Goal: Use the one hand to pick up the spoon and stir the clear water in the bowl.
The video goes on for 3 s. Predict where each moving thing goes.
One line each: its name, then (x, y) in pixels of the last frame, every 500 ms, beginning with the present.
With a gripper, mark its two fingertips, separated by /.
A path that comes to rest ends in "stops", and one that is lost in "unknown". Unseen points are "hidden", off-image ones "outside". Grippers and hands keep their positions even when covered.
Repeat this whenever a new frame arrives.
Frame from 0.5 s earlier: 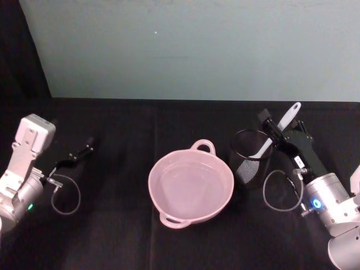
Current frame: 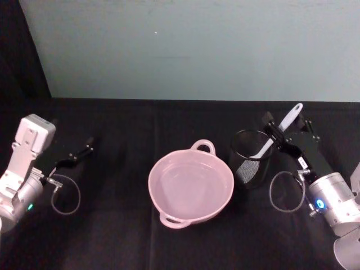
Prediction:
robot's right gripper: (266, 118)/(295, 116) (270, 126)/(303, 120) (286, 136)/(322, 128) (320, 147)/(359, 140) (327, 152)/outside stops

